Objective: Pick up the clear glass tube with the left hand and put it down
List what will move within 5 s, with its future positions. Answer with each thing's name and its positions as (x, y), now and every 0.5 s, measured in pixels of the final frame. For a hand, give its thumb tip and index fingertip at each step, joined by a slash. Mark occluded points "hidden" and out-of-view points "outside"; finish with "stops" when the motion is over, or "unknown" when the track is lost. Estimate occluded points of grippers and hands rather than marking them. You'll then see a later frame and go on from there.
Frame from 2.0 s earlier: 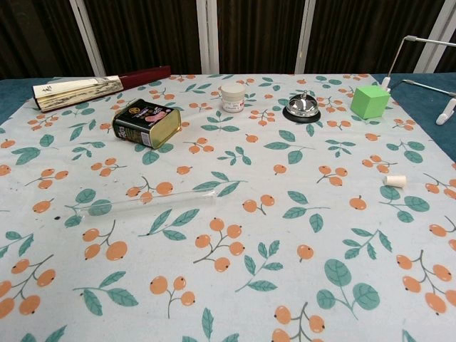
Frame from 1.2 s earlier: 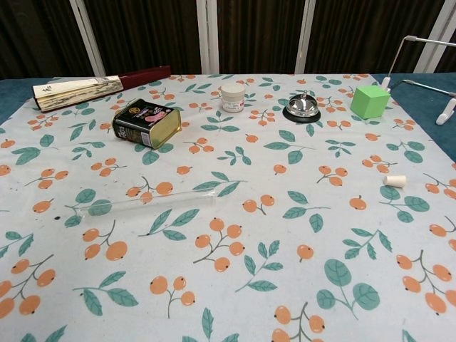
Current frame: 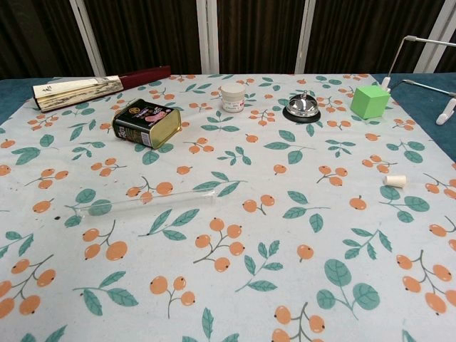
clear glass tube: (147, 204) (147, 204) (147, 204) (147, 204) (148, 204) (148, 197) (151, 170) (145, 120) (139, 82) (150, 69) (166, 74)
left robot hand: outside outside (76, 200)/(73, 177) (104, 211)/(97, 193) (124, 214)/(116, 200) (123, 211)/(112, 202) (125, 184)/(111, 175) (117, 140)/(104, 129) (111, 102)/(100, 92) (122, 88)/(112, 79) (137, 94)/(127, 85)
right robot hand: outside outside outside outside outside outside outside outside outside (444, 177)/(427, 136) (413, 192)/(401, 159)

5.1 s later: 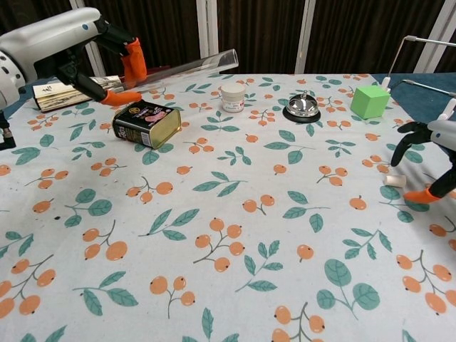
clear glass tube: (170, 76) (170, 69) (171, 71) (172, 72) (173, 71) (173, 71) (187, 72) (206, 74) (217, 67) (225, 58) (224, 53)
white rubber stopper: (395, 181) (395, 181) (394, 180) (394, 179) (394, 179) (392, 171) (386, 128) (377, 71) (363, 35) (345, 14) (330, 0)
left robot hand: (140, 96)/(130, 88) (139, 88)/(130, 80) (141, 90)/(131, 82) (142, 91)/(133, 83) (142, 90)/(133, 82) (142, 90)/(133, 82) (157, 94)/(147, 86) (178, 98)/(167, 92) (192, 94)/(180, 89) (200, 84)/(188, 80) (203, 78)/(190, 73)
right robot hand: (405, 196)/(394, 165) (407, 188)/(403, 166) (403, 186)/(402, 169) (400, 185)/(400, 171) (397, 185)/(397, 172) (395, 177)/(394, 164) (389, 135)/(387, 121) (380, 79)/(377, 63) (365, 44)/(361, 27) (349, 22)/(343, 7) (336, 6)/(328, 0)

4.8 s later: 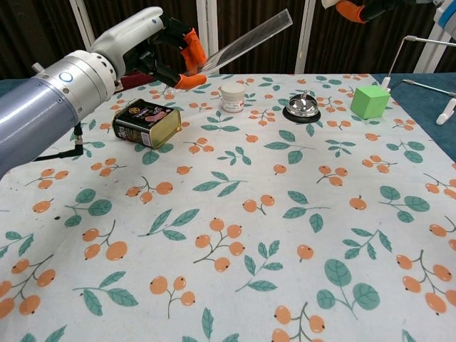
clear glass tube: (228, 55) (219, 51) (227, 54) (232, 53) (237, 53) (241, 55) (243, 57) (244, 58) (243, 59) (244, 58) (247, 58)
white rubber stopper: (332, 0) (326, 0) (317, 0) (319, 3) (317, 3) (312, 3) (310, 7) (310, 10) stops
left robot hand: (205, 78)/(192, 73) (199, 76)/(185, 72) (207, 80)/(192, 75) (211, 79)/(197, 73) (217, 80)/(202, 74) (221, 82)/(206, 76) (223, 84)/(207, 78) (223, 85)/(207, 80) (223, 86)/(207, 81) (226, 85)/(211, 79) (231, 84)/(215, 79)
right robot hand: (338, 6)/(331, 0) (333, 6)/(325, 0) (321, 7)/(315, 0) (324, 10)/(318, 0) (322, 10)/(316, 0) (317, 9)/(311, 0) (315, 15)/(311, 0) (314, 19)/(311, 1) stops

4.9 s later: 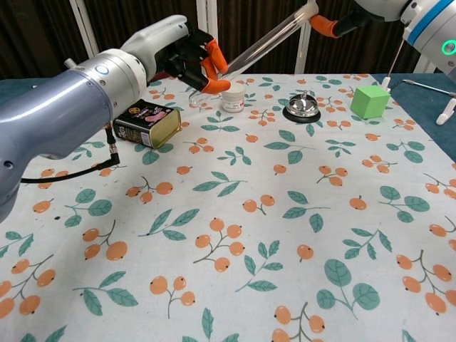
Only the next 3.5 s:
clear glass tube: (246, 58) (252, 56) (253, 56) (236, 72) (225, 116) (214, 159) (205, 169) (204, 167)
white rubber stopper: (306, 12) (312, 8) (316, 10) (302, 32) (289, 93) (279, 150) (269, 180) (266, 167)
left robot hand: (229, 85)/(214, 79) (236, 83)/(219, 78) (236, 82)/(221, 77) (218, 93)/(203, 88) (203, 133)/(190, 126) (194, 170)/(182, 162) (182, 172)/(180, 159) (154, 152)/(161, 117)
right robot hand: (311, 20)/(308, 2) (315, 17)/(312, 1) (326, 23)/(323, 0) (359, 26)/(352, 0) (375, 20)/(369, 0) (385, 14)/(380, 0) (390, 22)/(386, 0) (413, 44)/(409, 4)

